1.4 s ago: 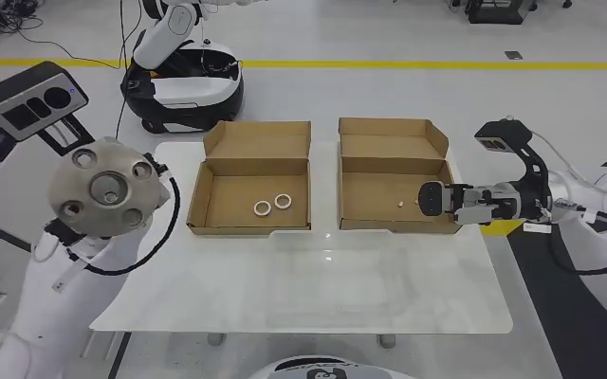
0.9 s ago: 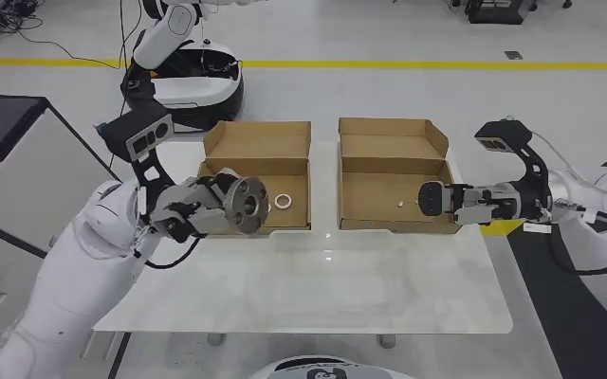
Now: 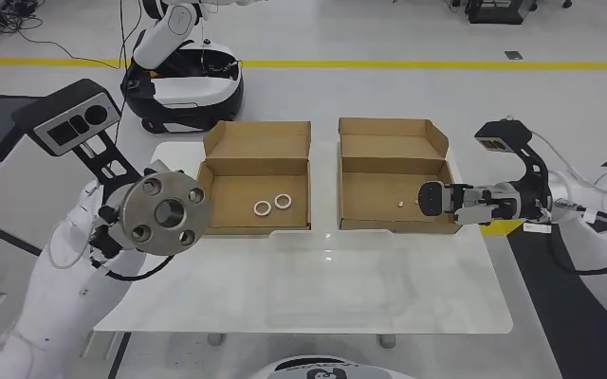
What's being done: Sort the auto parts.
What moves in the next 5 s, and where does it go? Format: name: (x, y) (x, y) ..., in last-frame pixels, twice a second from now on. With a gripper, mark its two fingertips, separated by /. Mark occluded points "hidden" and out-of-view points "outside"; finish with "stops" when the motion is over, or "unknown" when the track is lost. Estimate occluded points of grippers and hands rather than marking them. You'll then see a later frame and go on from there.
metal flange hub: (165, 213) (165, 213) (165, 213) (165, 213) (165, 213) (183, 200) (234, 181) (271, 171) (270, 176) (255, 183) (240, 191)
robot's left gripper: (179, 200)/(156, 220) (179, 200)/(156, 220) (179, 200)/(156, 220) (179, 200)/(156, 220) (179, 200)/(156, 220) (184, 188)/(162, 207) (262, 181)/(257, 192) (269, 165)/(270, 171) (269, 176)/(272, 180) (253, 185)/(256, 189) (237, 188)/(240, 193)

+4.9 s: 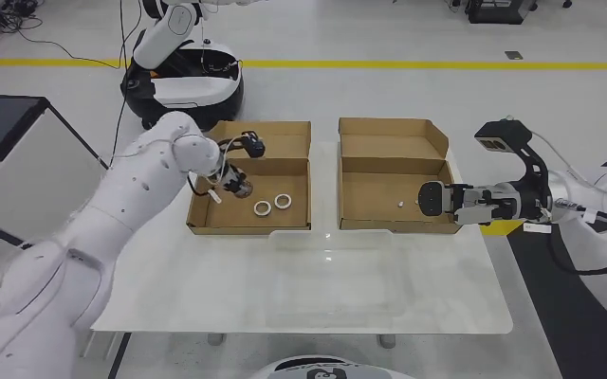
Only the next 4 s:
metal flange hub: (243, 189) (237, 196) (234, 200) stops
robot's left gripper: (240, 185)/(243, 190) (234, 192)/(236, 197) (231, 197)/(233, 202) (222, 173)/(242, 205) (242, 159)/(262, 197) (252, 171)/(263, 231) (233, 172)/(236, 245) stops

